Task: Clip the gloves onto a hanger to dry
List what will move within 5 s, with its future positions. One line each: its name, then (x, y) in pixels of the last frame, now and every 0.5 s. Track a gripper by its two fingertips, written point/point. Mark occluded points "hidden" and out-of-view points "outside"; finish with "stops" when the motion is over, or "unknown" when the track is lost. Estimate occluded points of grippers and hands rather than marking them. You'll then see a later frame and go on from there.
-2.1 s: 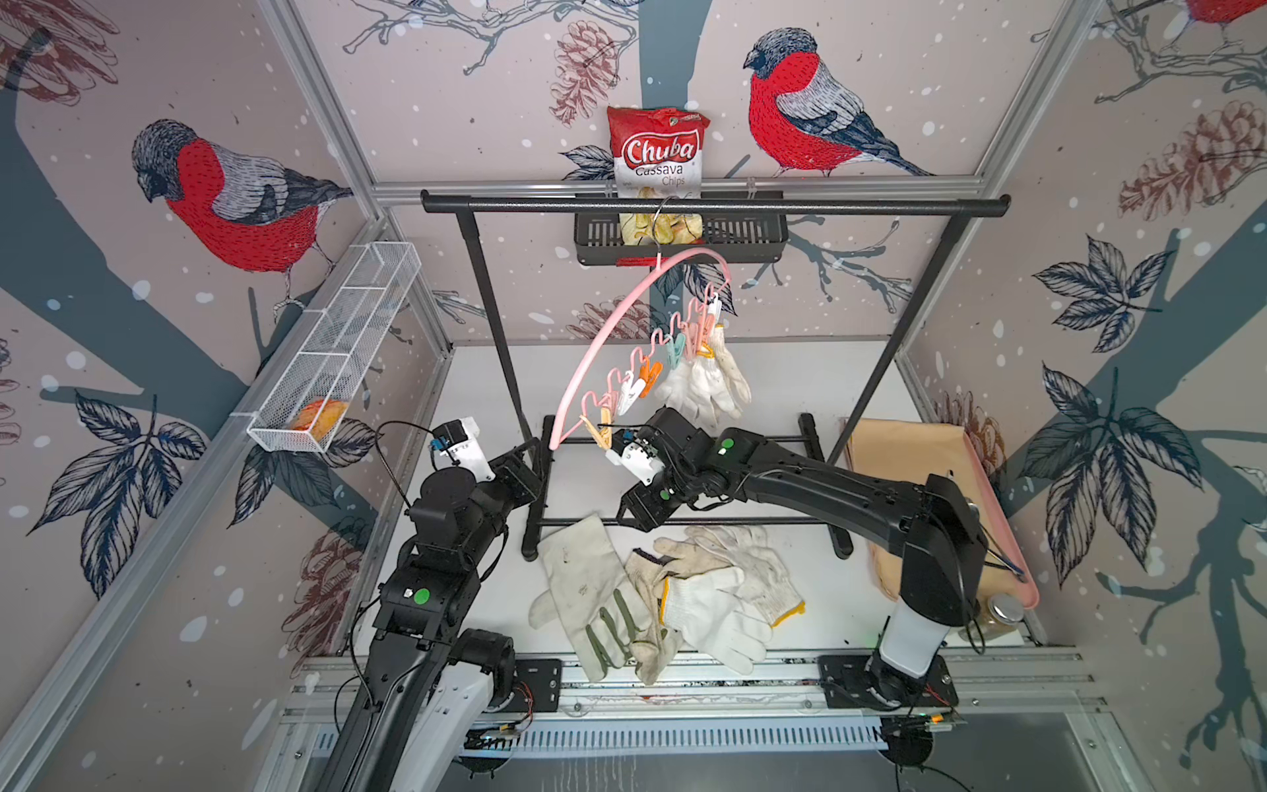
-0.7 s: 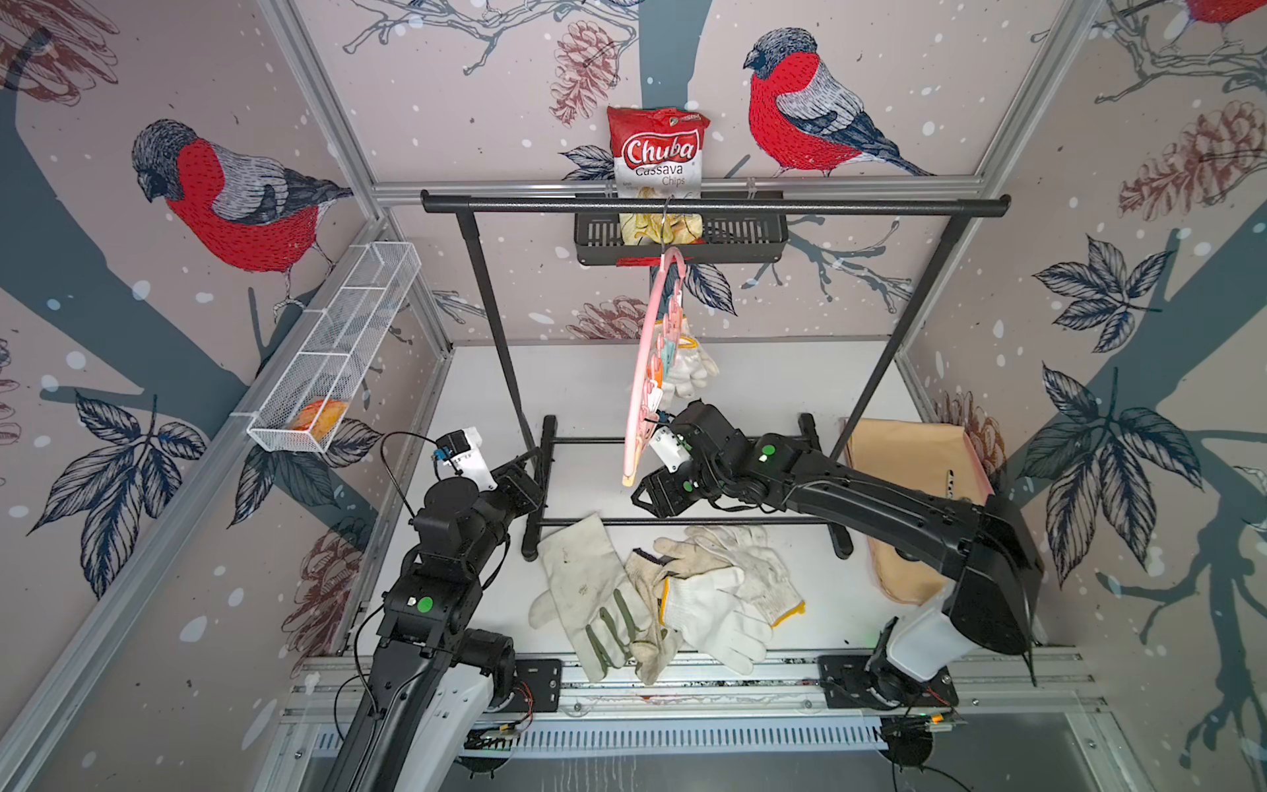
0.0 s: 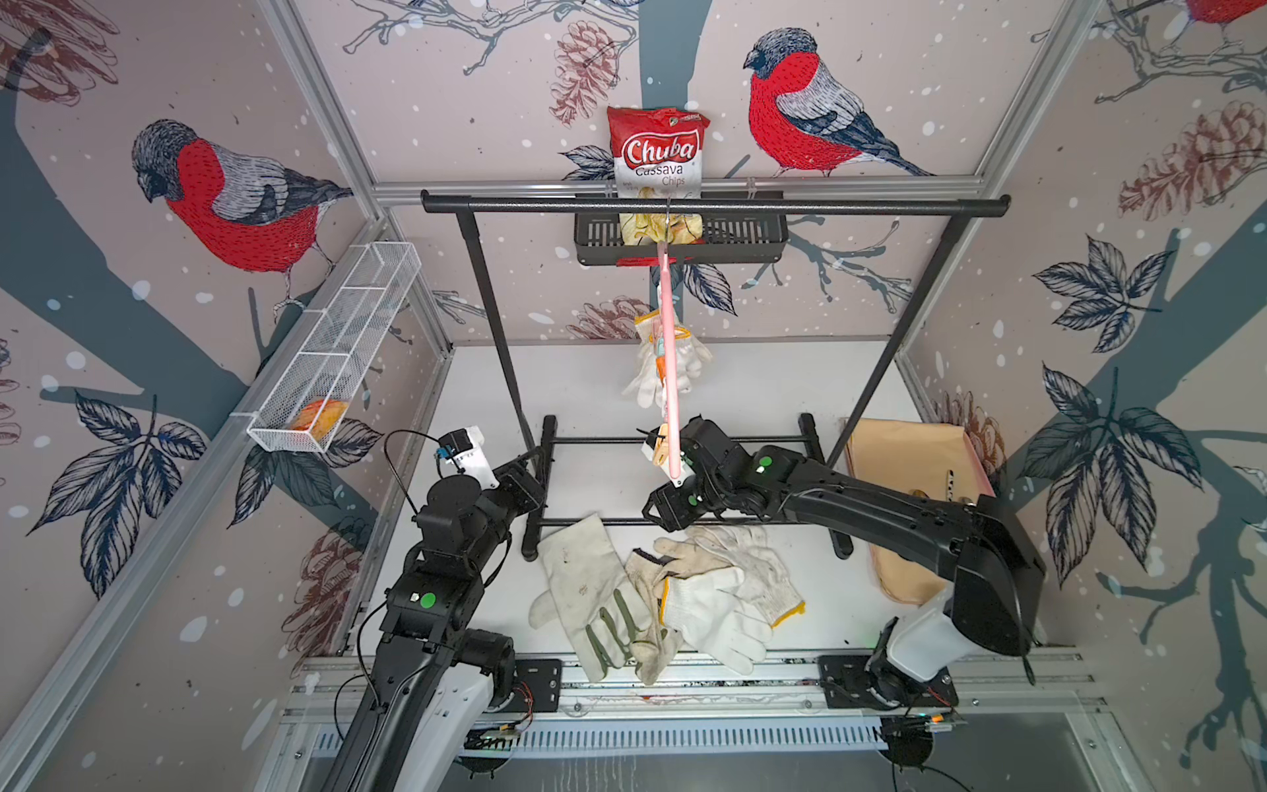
pink clip hanger: (665, 356) (669, 356) (677, 356) (684, 356) (693, 350) (691, 345) (697, 343) (702, 339) stops
cream glove with green-striped fingers: (590, 596) (590, 596) (590, 596) (590, 596) (590, 596) (590, 596) (590, 596) (590, 596) (590, 596) (591, 596) (584, 562)
white glove with yellow cuff: (665, 360) (655, 352) (645, 358) (639, 362) (633, 374) (628, 362) (626, 384) (618, 373) (610, 381) stops
robot's left gripper: (524, 458)/(541, 450) (525, 459)/(543, 450) (526, 459)/(542, 450) (525, 460)/(542, 451) (521, 448)/(543, 441) (527, 496)/(545, 488) (529, 572)/(546, 560) (532, 574)/(549, 562) (534, 563)/(551, 552) (545, 561)/(556, 553) (553, 538)/(554, 537)
robot's right gripper: (645, 514)/(666, 500) (645, 496)/(667, 484) (646, 486)/(667, 475) (650, 495)/(670, 484) (673, 532)/(693, 523) (703, 540)/(727, 541) (712, 519)/(737, 524) (721, 508)/(745, 515) (721, 503)/(744, 509) (722, 499)/(745, 505) (727, 487)/(750, 493)

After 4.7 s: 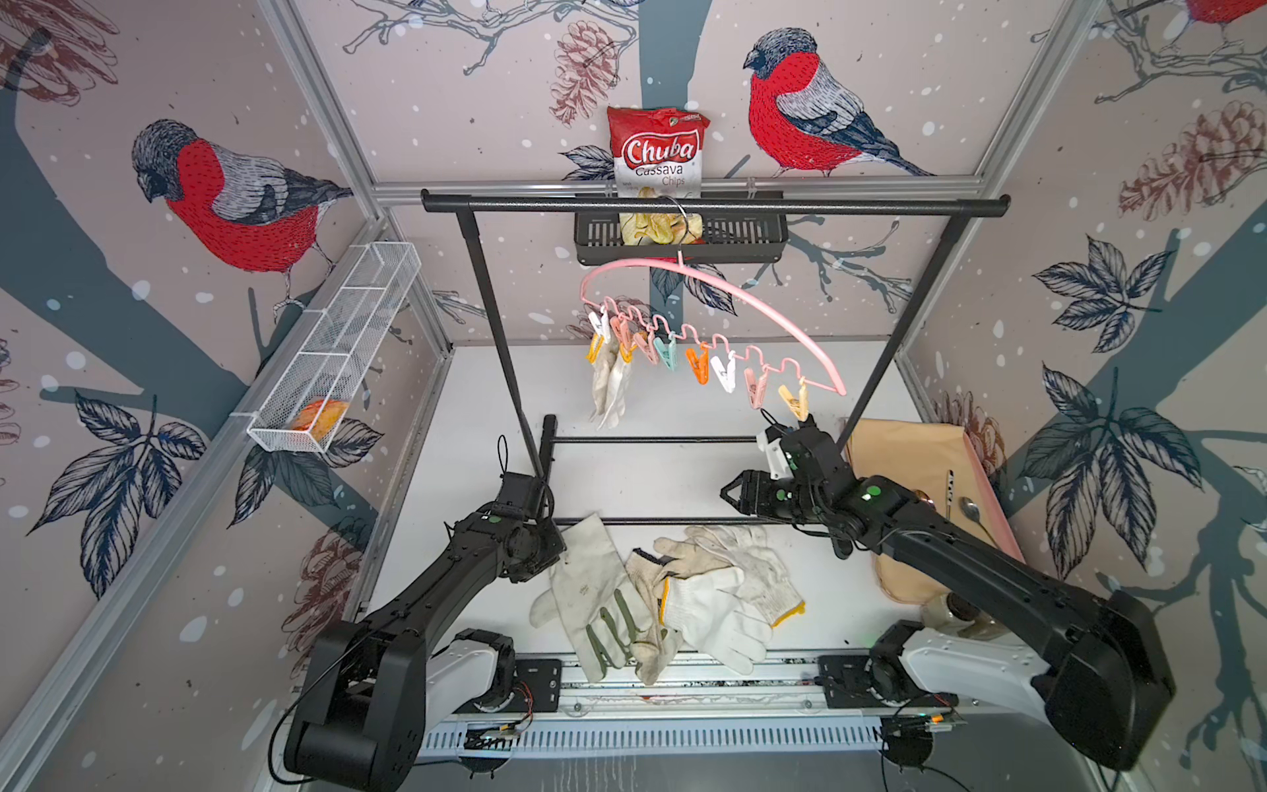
pink clip hanger: (709, 333) (709, 332) (710, 331) (710, 332) (708, 337) (705, 341) (701, 343) (697, 347) (692, 352) (685, 354) (673, 356)
cream glove with green-striped fingers: (592, 596) (579, 539) (567, 481) (557, 434) (561, 427) (556, 422) (560, 424) (594, 419) (615, 404) (626, 395) (633, 391)
white glove with yellow cuff: (608, 378) (609, 382) (609, 387) (611, 389) (617, 384) (620, 380) (625, 374) (632, 363) (638, 357) (648, 356) (665, 357)
robot's left gripper: (551, 558)/(556, 555) (552, 513)/(553, 512) (550, 476)/(551, 475) (533, 400)/(534, 400) (549, 383)/(550, 383) (526, 396)/(527, 396) (545, 398)/(546, 398) (569, 388)/(570, 388) (595, 370)/(596, 370) (616, 356)/(617, 356) (630, 351)/(631, 351)
robot's right gripper: (723, 493)/(746, 499) (737, 485)/(760, 492) (751, 471)/(774, 480) (761, 475)/(778, 490) (751, 452)/(767, 465) (723, 387)/(733, 397) (700, 355)/(703, 362) (696, 341)/(699, 346) (698, 344)/(701, 349) (712, 346)/(716, 351) (710, 345)/(716, 349)

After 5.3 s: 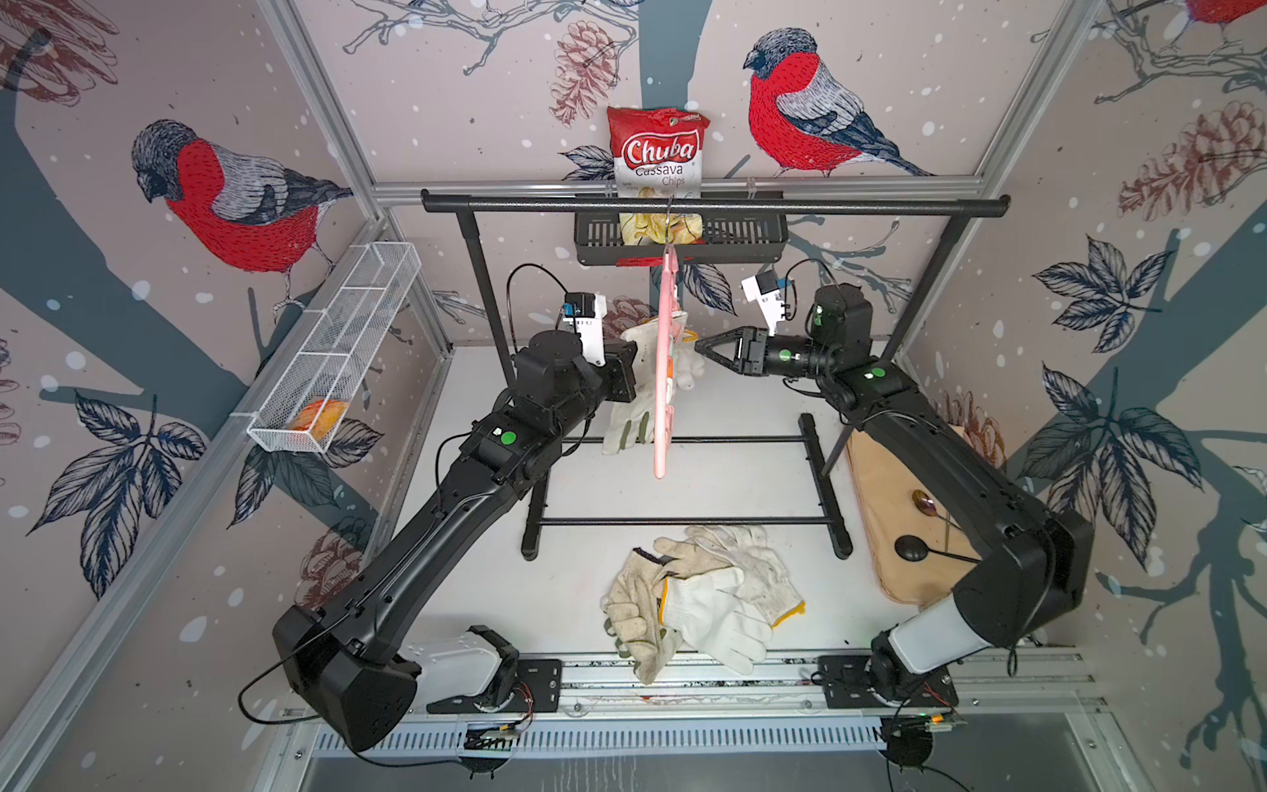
pink clip hanger: (665, 356) (645, 350) (643, 348) (649, 352) (658, 355) (659, 354) (652, 346) (649, 337) stops
cream glove with green-striped fingers: (636, 390) (653, 386) (657, 386) (653, 388) (648, 393) (643, 406) (644, 423) (661, 417) (673, 407) stops
white glove with yellow cuff: (679, 358) (689, 360) (693, 360) (686, 358) (677, 359) (677, 357) (693, 346) (708, 334) stops
robot's left gripper: (633, 346)/(635, 346) (639, 346)/(640, 346) (642, 347)/(644, 347) (644, 347)/(645, 347) (644, 347)/(645, 347) (642, 353)/(643, 353) (646, 388)/(647, 388) (644, 378)/(644, 378) (660, 380)/(661, 381) (660, 367)/(660, 368) (659, 367)/(660, 368)
robot's right gripper: (696, 346)/(703, 348) (683, 343)/(692, 344) (678, 339)/(690, 341) (670, 337)/(684, 337) (667, 338)/(679, 337) (669, 338)/(678, 337) (676, 335)/(683, 335) (685, 331)/(691, 331) stops

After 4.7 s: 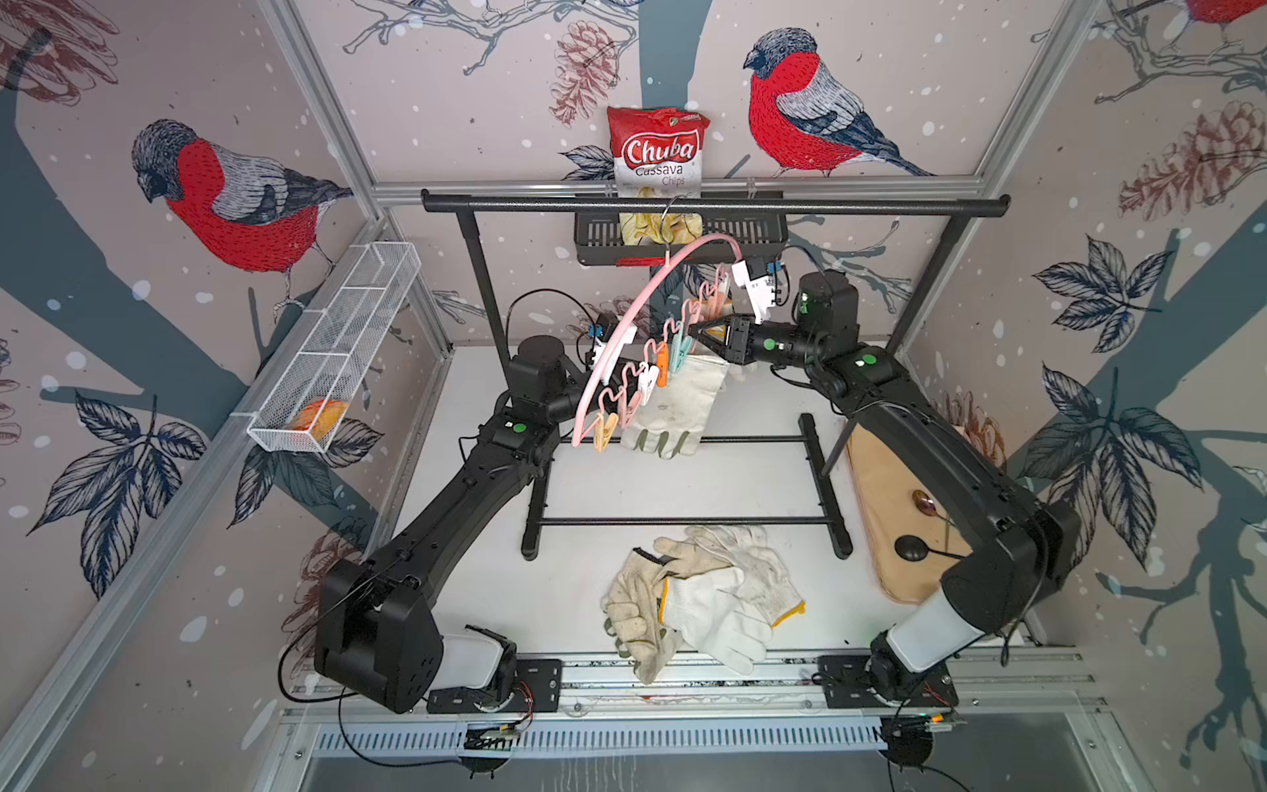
pink clip hanger: (653, 335) (653, 335) (645, 337) (638, 339) (633, 343) (638, 354) (641, 358) (655, 360) (665, 356) (675, 354) (681, 352)
white glove with yellow cuff: (713, 329) (713, 329) (706, 327) (699, 324) (690, 324) (676, 328) (651, 333) (639, 335) (636, 337) stops
robot's left gripper: (659, 368)/(660, 369) (661, 359)/(662, 360) (663, 353)/(664, 353) (662, 342)/(663, 343) (662, 348)/(662, 348) (659, 352)/(660, 353) (655, 366)/(655, 366) stops
robot's right gripper: (690, 330)/(696, 329) (690, 330)/(696, 330) (690, 331)/(696, 330) (691, 332)/(697, 331) (694, 327)/(705, 326) (694, 327)/(705, 326) (684, 334)/(696, 332) (664, 336)/(676, 334) (656, 339)/(667, 336) stops

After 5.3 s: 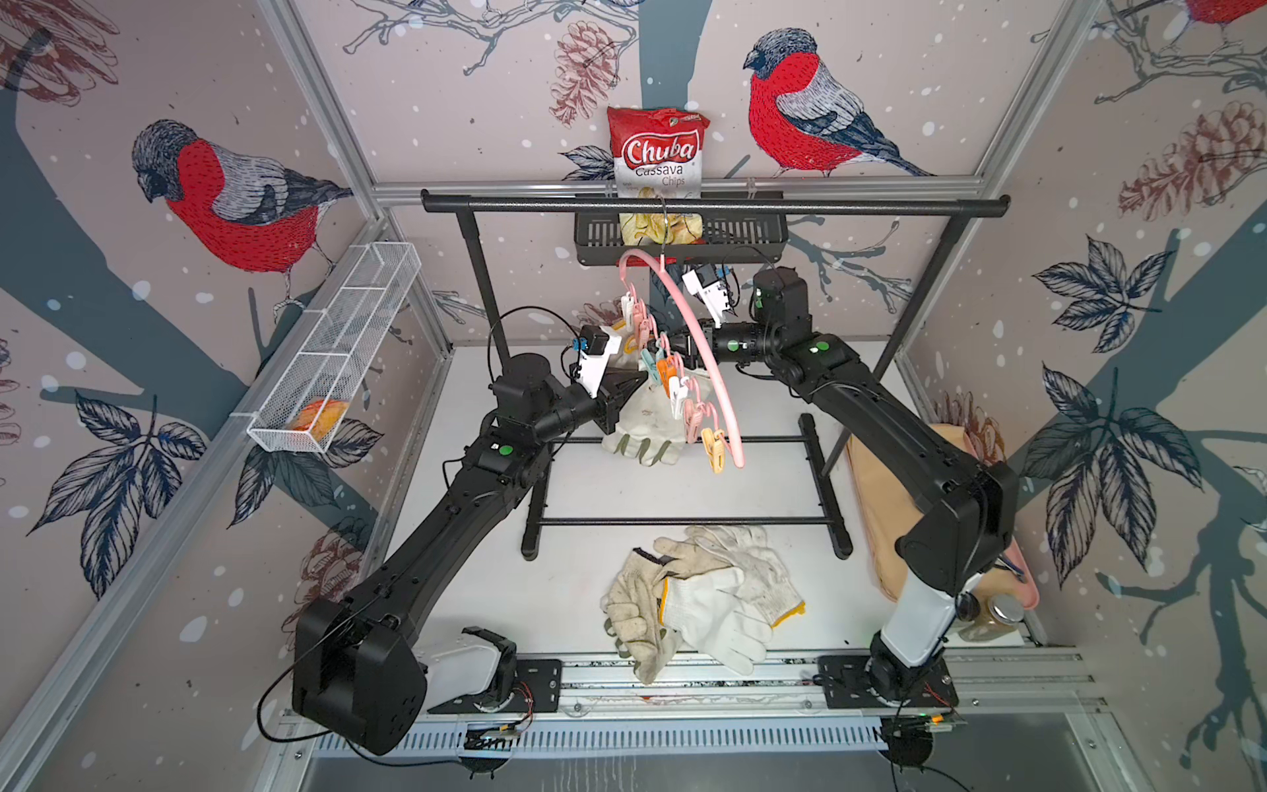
robot's left gripper: (645, 373)/(646, 374) (639, 376)/(639, 377) (638, 379)/(639, 380) (638, 379)/(639, 380) (639, 379)/(640, 380) (637, 379)/(638, 380) (637, 380)/(638, 381) (637, 381)/(638, 382) (639, 382)/(639, 383) (639, 382)/(639, 383) (629, 393)/(630, 394)
robot's right gripper: (648, 345)/(657, 341) (642, 350)/(648, 343) (640, 350)/(646, 343) (639, 347)/(644, 340) (634, 350)/(639, 343) (631, 354)/(633, 347) (631, 356)/(629, 351) (629, 357)/(626, 352) (625, 357)/(623, 354) (625, 348)/(623, 346) (625, 346)/(624, 346)

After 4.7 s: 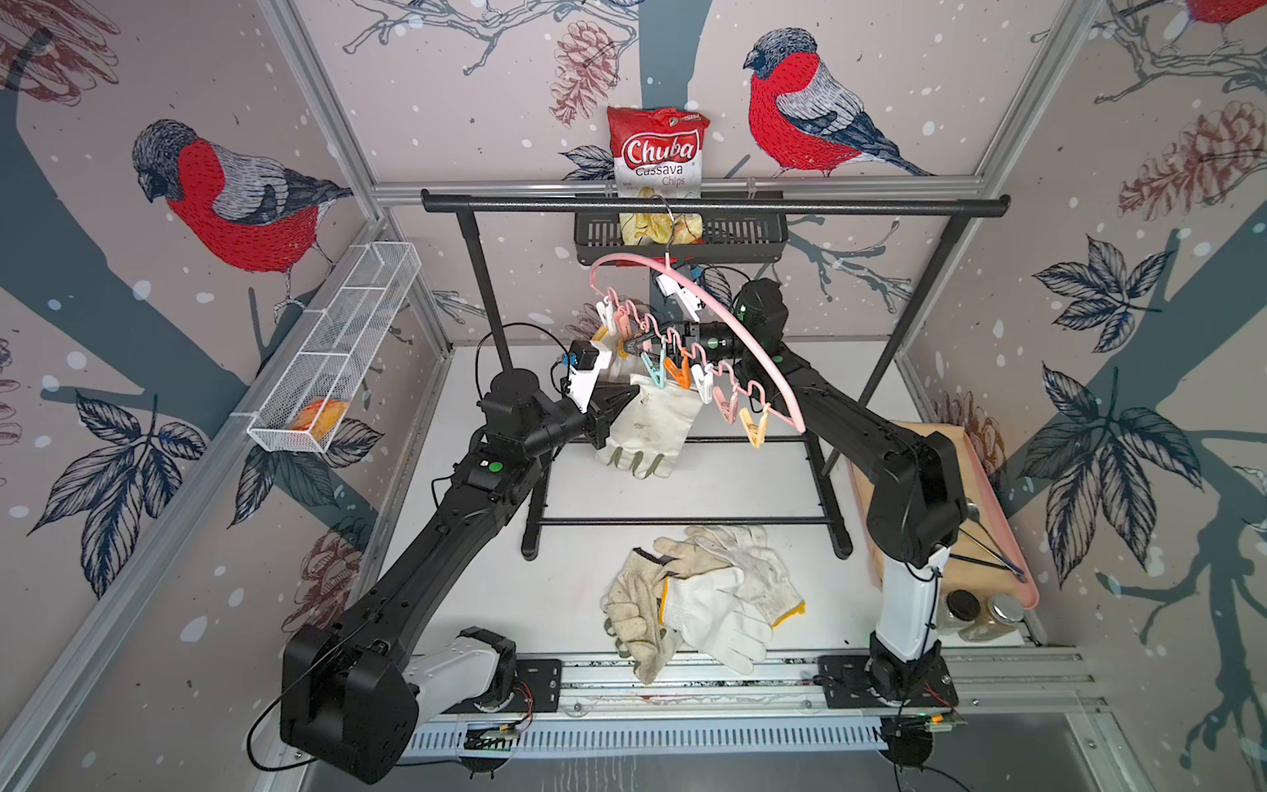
pink clip hanger: (695, 341) (695, 341) (686, 342) (681, 343) (680, 343) (679, 343) (680, 343) (682, 344) (685, 344) (678, 351) (673, 356)
cream glove with green-striped fingers: (647, 426) (641, 428) (637, 422) (636, 418) (636, 417) (637, 416) (637, 412) (636, 407) stops
robot's left gripper: (637, 387)/(638, 388) (625, 391)/(626, 392) (623, 384)/(624, 385) (619, 381)/(620, 381) (618, 372)/(619, 372) (618, 370)/(619, 370) (627, 376)/(628, 376) (623, 364)/(624, 365) stops
robot's right gripper: (626, 347)/(624, 345) (625, 346)/(624, 345) (622, 343)/(621, 341) (623, 338)/(625, 335) (623, 336)/(625, 334) (624, 334)/(627, 331) (622, 333)/(626, 330) (624, 333)/(627, 330) (624, 333)/(629, 329) (624, 337)/(635, 331) (637, 338)/(650, 332)

